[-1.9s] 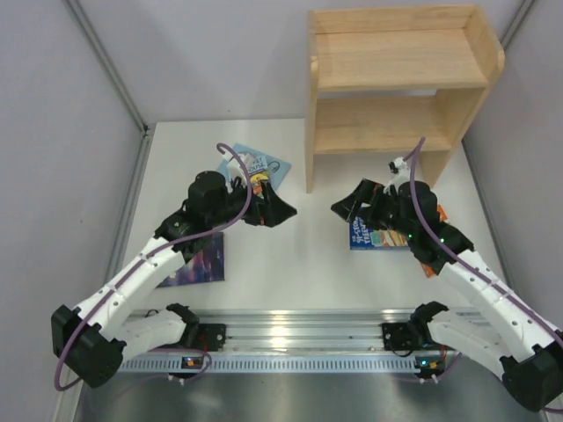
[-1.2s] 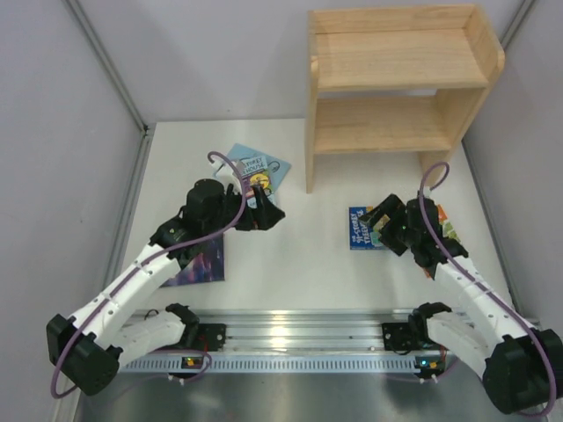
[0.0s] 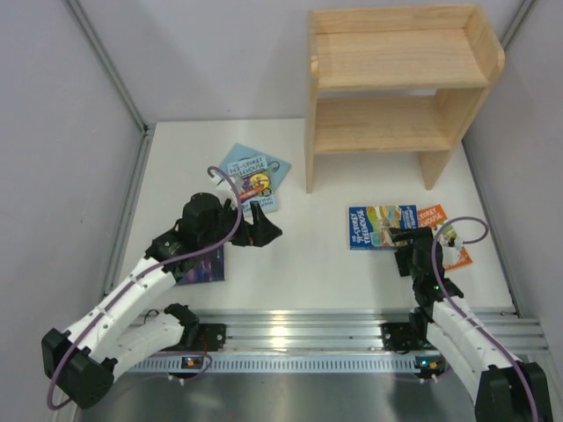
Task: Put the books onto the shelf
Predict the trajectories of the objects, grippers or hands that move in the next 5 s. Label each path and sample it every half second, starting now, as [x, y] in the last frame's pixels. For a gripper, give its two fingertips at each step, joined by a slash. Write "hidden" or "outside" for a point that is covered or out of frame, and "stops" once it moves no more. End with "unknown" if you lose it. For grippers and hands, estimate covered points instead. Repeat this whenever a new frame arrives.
dark blue Treehouse book: [384, 228] [381, 226] [379, 224] [377, 219] [377, 210] [401, 126] [394, 75] [379, 48] [376, 51] [367, 52] [365, 53]
robot's left gripper: [257, 229]/[280, 231] [261, 229]/[284, 230] [263, 228]/[284, 228] [262, 226]/[283, 227] [258, 227]/[280, 227] [252, 219]/[274, 221] [250, 219]/[273, 220] [254, 221]/[277, 221] stops
robot's right gripper: [393, 230]/[398, 252] [395, 232]/[399, 248] [398, 226]/[399, 231] [393, 233]/[396, 238] [394, 216]/[397, 219] [425, 148]/[427, 151] [426, 44]/[427, 50] [406, 48]/[407, 54] [401, 56]/[400, 63] [389, 58]/[388, 65] [383, 57]/[383, 69]

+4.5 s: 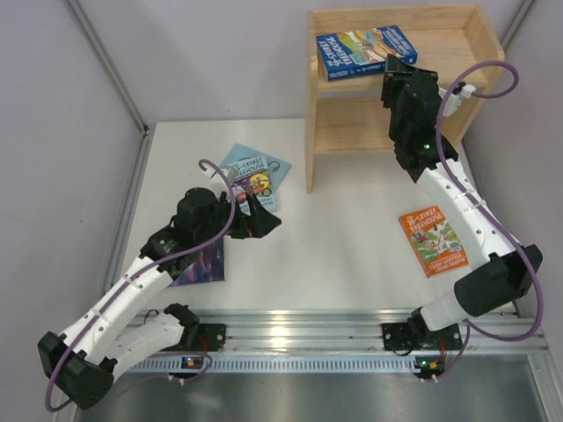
robot's right gripper: [389, 58]/[388, 65] [383, 57]/[383, 69] [378, 64]/[381, 74] [376, 61]/[377, 68] [378, 59]/[378, 66] [379, 57]/[378, 64] [385, 59]/[387, 74] [386, 67]/[391, 76] [382, 64]/[386, 72] [375, 60]/[377, 68] [367, 61]/[368, 69]

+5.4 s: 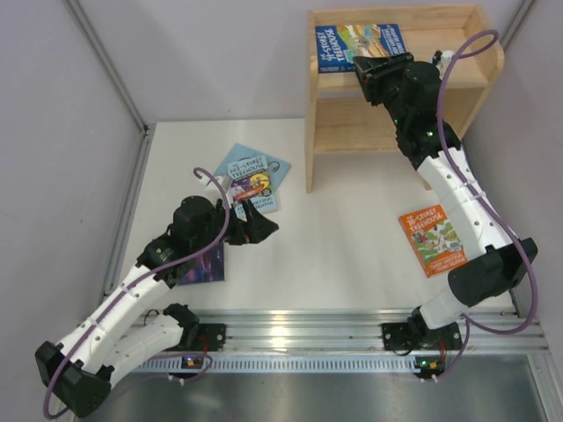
orange Treehouse book: [435, 240] [435, 240] [435, 240] [435, 240] [435, 240] [402, 244] [370, 257] [343, 268] [342, 268] [335, 265] [336, 258]
robot's left gripper: [254, 226]/[277, 225] [254, 227]/[277, 226] [250, 225]/[272, 228] [251, 238]/[273, 244] [250, 240]/[272, 247] [258, 246]/[279, 248] [265, 263]/[284, 259] [278, 254]/[298, 251] [285, 255]/[303, 252] [303, 258]/[317, 254] [294, 236]/[312, 235]
robot's right gripper: [354, 60]/[356, 69] [355, 57]/[361, 74] [422, 134]/[443, 158] [459, 205]/[472, 235] [445, 214]/[460, 237] [411, 221]/[424, 236] [347, 240]/[360, 250] [362, 244]/[384, 259] [368, 259]/[391, 274] [349, 267]/[368, 280] [354, 268]/[378, 275]

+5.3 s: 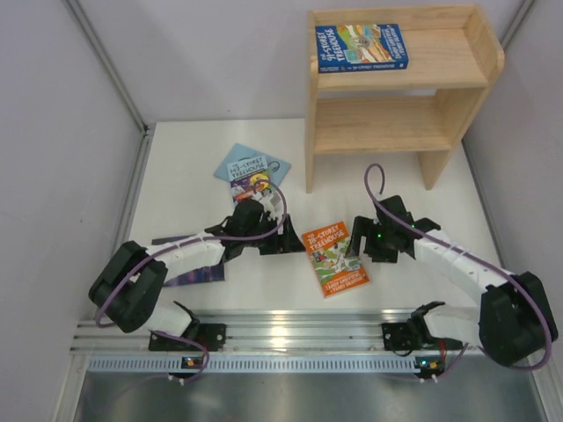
orange Treehouse book: [335, 258] [323, 258] [319, 256] [319, 256] [322, 239] [325, 215] [330, 194] [342, 177] [361, 170] [363, 171] [379, 132]
robot's left gripper: [287, 250]/[305, 248] [280, 262]/[298, 260] [282, 262]/[301, 258] [298, 256]/[311, 251] [305, 257]/[308, 254] [309, 237]/[312, 234] [311, 196]/[313, 193] [326, 180]/[329, 177] [345, 180]/[348, 177] [348, 178]/[351, 175] [326, 190]/[336, 190]
robot's right gripper: [348, 254]/[372, 259] [339, 250]/[343, 251] [336, 249]/[337, 250] [337, 249]/[337, 249] [337, 246]/[345, 253] [351, 217]/[364, 237] [364, 202]/[368, 226] [377, 193]/[374, 218] [391, 183]/[383, 205] [391, 191]/[390, 195] [398, 152]/[398, 155]

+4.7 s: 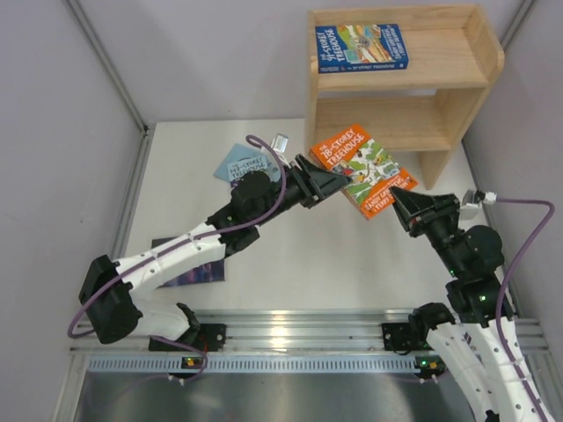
orange Treehouse book: [363, 171] [386, 112] [410, 53] [413, 19] [390, 26] [382, 31] [384, 35] [385, 39] stops
robot's left gripper: [344, 183]/[351, 178] [310, 190]/[321, 193] [283, 200]/[299, 205] [290, 203]/[308, 205] [293, 191]/[313, 194] [287, 186]/[308, 189] [286, 185]/[307, 188] [288, 186]/[308, 189] [286, 187]/[306, 190] [288, 188]/[308, 191] [282, 186]/[304, 189]
robot's right gripper: [392, 188]/[391, 191] [400, 130]/[401, 133] [450, 14]/[450, 17] [453, 21]/[452, 25] [416, 30]/[416, 33] [418, 25]/[417, 37] [425, 22]/[428, 38] [421, 25]/[424, 36] [414, 13]/[418, 32] [429, 16]/[439, 37] [430, 48]/[441, 61]

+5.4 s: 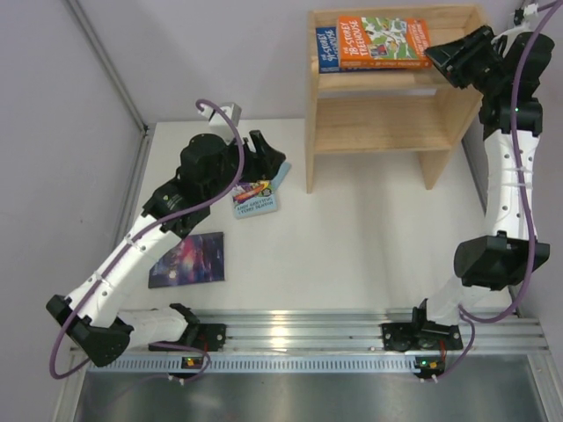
orange Treehouse book: [384, 42] [368, 43] stops
robot's left gripper: [261, 156]/[283, 155] [265, 167]/[287, 167] [267, 171]/[288, 171] [264, 170]/[285, 170] [262, 172]/[283, 172] [260, 172]/[282, 172] [263, 176]/[284, 176] [263, 178]/[284, 178] [263, 179]/[284, 179] stops
robot's right gripper: [425, 51]/[430, 58] [414, 46]/[416, 49] [410, 43]/[413, 48] [414, 42]/[424, 55] [404, 57]/[410, 62] [364, 70]/[368, 72] [354, 71]/[357, 73] [345, 68]/[348, 70] [345, 67]/[349, 70] [397, 55]/[403, 60] [421, 49]/[426, 54]

